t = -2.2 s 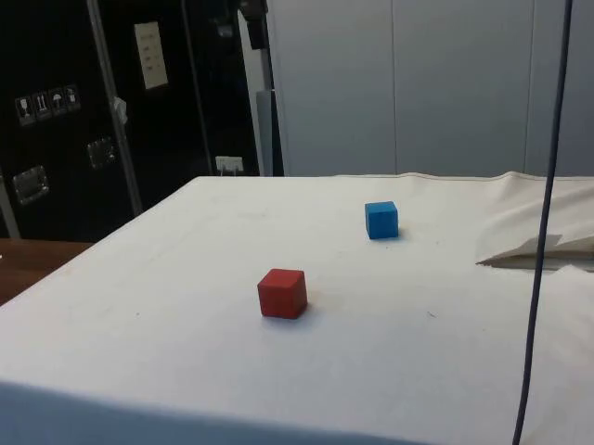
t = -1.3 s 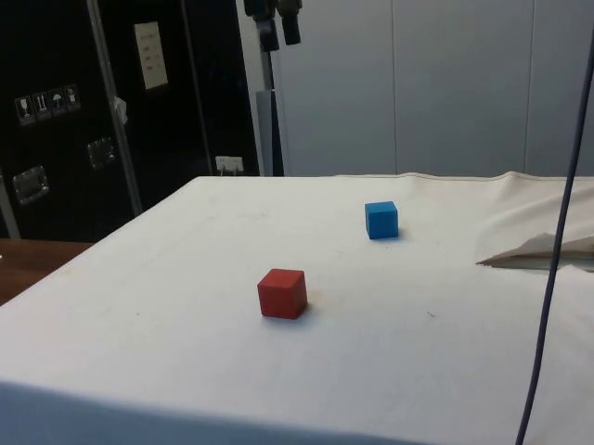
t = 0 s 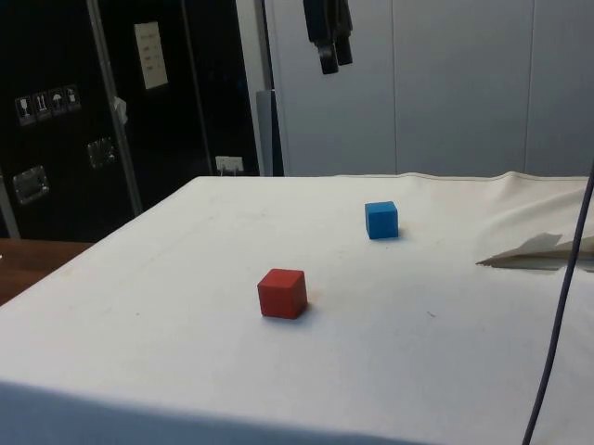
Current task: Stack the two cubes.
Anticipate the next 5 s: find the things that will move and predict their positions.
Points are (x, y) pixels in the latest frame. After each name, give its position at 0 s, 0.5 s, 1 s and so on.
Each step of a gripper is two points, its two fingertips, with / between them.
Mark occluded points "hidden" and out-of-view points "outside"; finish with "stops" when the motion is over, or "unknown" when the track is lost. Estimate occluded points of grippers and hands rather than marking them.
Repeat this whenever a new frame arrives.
robot gripper: (329, 71)/(345, 62) (342, 85)/(352, 76) (352, 104)/(359, 94) (363, 123)/(366, 113) (369, 145)/(371, 133) (377, 167)/(376, 153) (386, 187)/(381, 170) (391, 201)/(385, 182) (393, 206)/(387, 188) (392, 206)/(387, 187) (390, 203)/(385, 183)

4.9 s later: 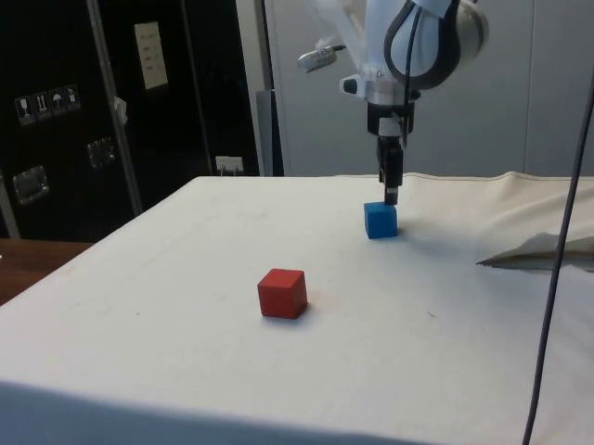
blue cube: (381, 220) (381, 220) (381, 220) (381, 220) (381, 220) (381, 220) (381, 220) (380, 219) (376, 215) (366, 197) (352, 192)
robot gripper: (391, 202)/(385, 183) (388, 206)/(384, 186) (387, 212)/(384, 192) (387, 217)/(384, 197) (386, 218)/(383, 198) (384, 219)/(383, 200) (384, 222)/(382, 206) (383, 225)/(381, 211) (378, 221)/(376, 209) (367, 202)/(367, 191) (352, 197)/(353, 186)

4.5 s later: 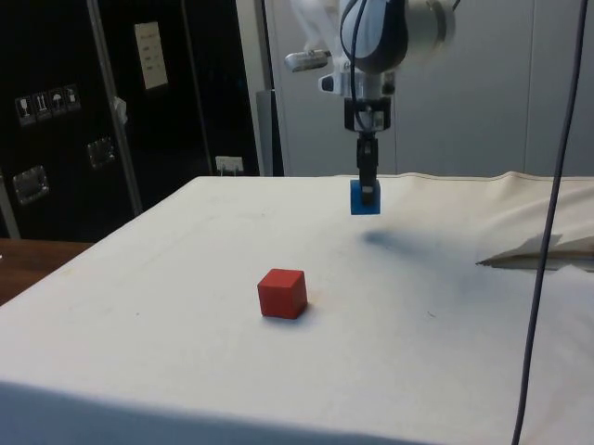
blue cube: (366, 197) (352, 192) (338, 187) (325, 182) (316, 181) (306, 183) (297, 189) (287, 197) (281, 211) (275, 225) (272, 241)
robot gripper: (367, 202)/(367, 191) (352, 197)/(353, 186) (338, 192)/(340, 182) (325, 188)/(328, 178) (316, 186)/(320, 176) (306, 188)/(310, 178) (296, 194)/(301, 184) (286, 203)/(292, 192) (280, 218)/(286, 205) (273, 232)/(279, 219) (271, 249)/(277, 234)

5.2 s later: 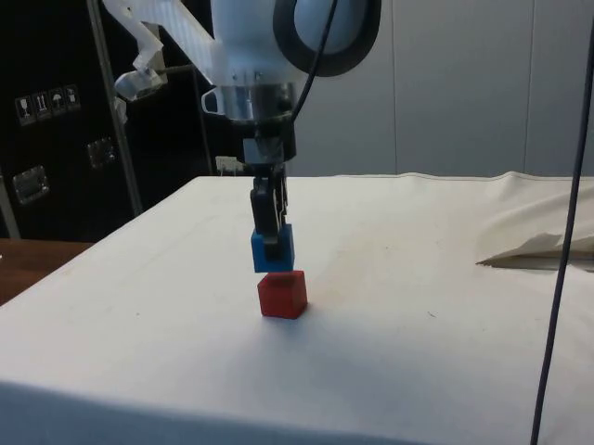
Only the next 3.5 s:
blue cube: (273, 248) (276, 255) (278, 260) stops
robot gripper: (272, 257)/(278, 241) (275, 263)/(280, 247) (277, 268)/(283, 252) (278, 270)/(283, 254) (277, 269)/(284, 249) (274, 262)/(284, 237) (268, 243)/(280, 218) (264, 228)/(277, 204)

